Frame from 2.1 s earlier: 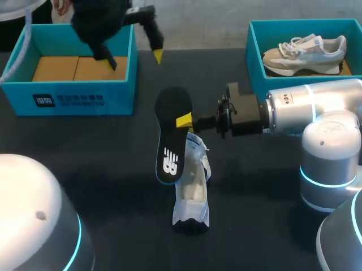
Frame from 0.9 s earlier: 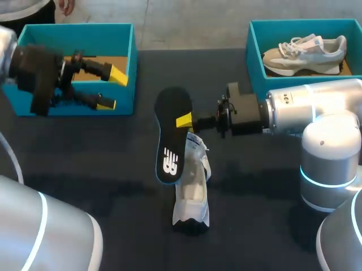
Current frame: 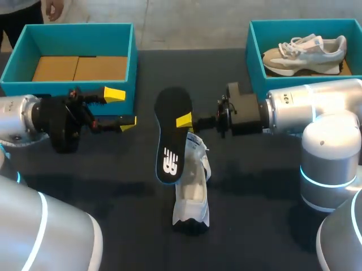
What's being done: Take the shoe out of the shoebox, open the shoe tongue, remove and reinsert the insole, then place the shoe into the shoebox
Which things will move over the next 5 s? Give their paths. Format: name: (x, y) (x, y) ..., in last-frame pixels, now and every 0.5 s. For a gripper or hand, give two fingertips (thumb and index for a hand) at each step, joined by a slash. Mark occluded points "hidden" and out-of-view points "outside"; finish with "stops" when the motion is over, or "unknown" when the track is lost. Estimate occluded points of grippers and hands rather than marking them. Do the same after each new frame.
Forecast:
black insole with white logo: (173, 134) (172, 134) (169, 136) (165, 142) (162, 144) (162, 144) (162, 144) (162, 143) (162, 145) (156, 155) (151, 180)
human hand: (48, 15)/(51, 21) (40, 12)/(44, 20) outside outside outside outside outside outside outside outside outside
robot's left gripper: (124, 97)/(135, 119) (125, 93)/(128, 116) (136, 95)/(138, 121) (149, 100)/(149, 126) (153, 107)/(153, 128) (157, 112)/(157, 123) (160, 114)/(159, 120) (162, 116)/(162, 118) (163, 118)/(163, 120) (157, 126)/(157, 128) (156, 149)/(155, 151)
robot's right gripper: (177, 125)/(177, 125) (177, 124)/(177, 125) (173, 126)/(173, 127) (169, 133)/(169, 134) (167, 134)/(167, 135) (165, 135)/(165, 135) (165, 135)/(166, 136) (167, 135)/(167, 136) (168, 133)/(170, 140) (182, 133)/(189, 153) (206, 155)/(215, 171)

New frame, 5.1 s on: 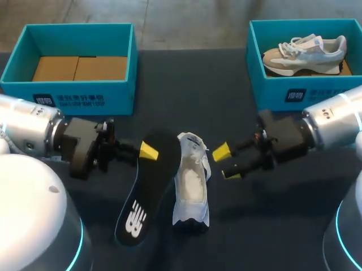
black insole with white logo: (150, 186) (154, 213) (154, 216) (158, 221) (162, 223) (168, 221) (173, 219) (175, 217) stops
robot's left gripper: (156, 155)/(156, 157) (163, 184)/(162, 185) (163, 187)/(162, 188) (166, 194)/(166, 197) (164, 198)/(164, 201) (169, 199)/(169, 201) (178, 196)/(177, 198) (179, 195)/(179, 197) (179, 195)/(179, 197) stops
robot's right gripper: (212, 159)/(221, 174) (237, 171)/(247, 180) (243, 173)/(252, 182) (251, 186)/(260, 186) (260, 203)/(266, 196) (261, 207)/(264, 196) (255, 208)/(261, 196) (239, 209)/(248, 195) (236, 211)/(247, 195) (225, 218)/(238, 199) (215, 217)/(229, 196)

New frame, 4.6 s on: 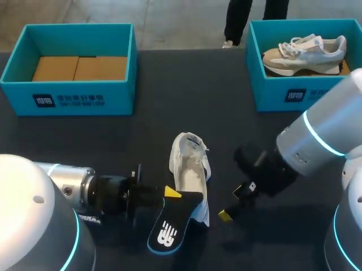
black insole with white logo: (175, 219) (176, 216) (178, 212) (179, 208) (180, 208) (180, 208) (178, 208) (182, 202) (185, 200) (187, 202) (189, 205)
robot's left gripper: (181, 198)/(180, 200) (182, 195)/(182, 198) (186, 194)/(186, 196) (186, 189)/(186, 191) (189, 190)/(189, 192) (187, 191)/(187, 192) (183, 193)/(183, 195) (185, 190)/(185, 192) (187, 187)/(187, 188) (188, 187)/(188, 189) (188, 182)/(187, 194)
robot's right gripper: (224, 218)/(237, 198) (214, 217)/(227, 196) (211, 218)/(225, 198) stops

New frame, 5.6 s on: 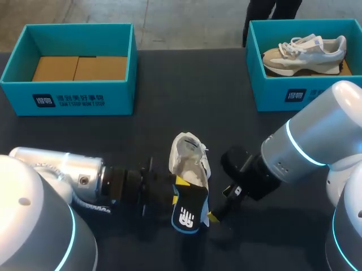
black insole with white logo: (189, 204) (191, 201) (192, 197) (190, 193) (188, 190) (189, 188) (190, 186) (191, 182) (190, 180) (190, 178) (190, 177)
robot's left gripper: (189, 186)/(188, 196) (191, 188)/(190, 197) (194, 188)/(193, 195) (193, 192)/(193, 195) (189, 191)/(189, 193) (190, 188)/(190, 190) (193, 185)/(192, 190) (193, 185)/(192, 191) (195, 189)/(195, 191) (193, 187)/(193, 189) (193, 187)/(192, 189)

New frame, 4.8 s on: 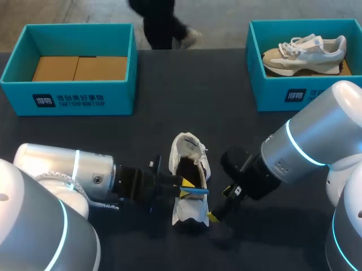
robot's left gripper: (193, 187)/(193, 189) (195, 184)/(194, 191) (200, 185)/(198, 193) (196, 190)/(196, 192) (198, 188)/(197, 189) (200, 184)/(199, 191) (198, 188)/(197, 191) (199, 188)/(198, 190) (199, 183)/(197, 194) (194, 190)/(194, 192) (197, 187)/(197, 190)

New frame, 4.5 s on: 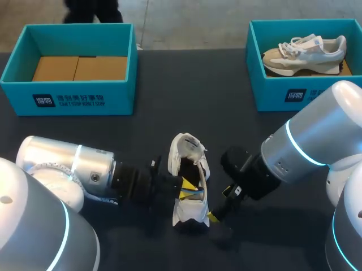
robot's left gripper: (194, 190)/(194, 192) (197, 187)/(197, 190) (196, 184)/(194, 194) (193, 186)/(193, 188) (198, 182)/(194, 194) (189, 179)/(184, 194) (182, 172)/(174, 187) (183, 170)/(173, 182) (190, 172)/(176, 181) (191, 174)/(179, 180) (184, 170)/(183, 170)
robot's right gripper: (211, 218)/(225, 197) (211, 218)/(225, 197) (211, 218)/(225, 197) (211, 218)/(225, 197) (211, 218)/(225, 197) (211, 218)/(225, 197) (211, 218)/(225, 197) (220, 213)/(232, 192) (254, 205)/(262, 183) (273, 196)/(279, 174) (277, 195)/(283, 173)

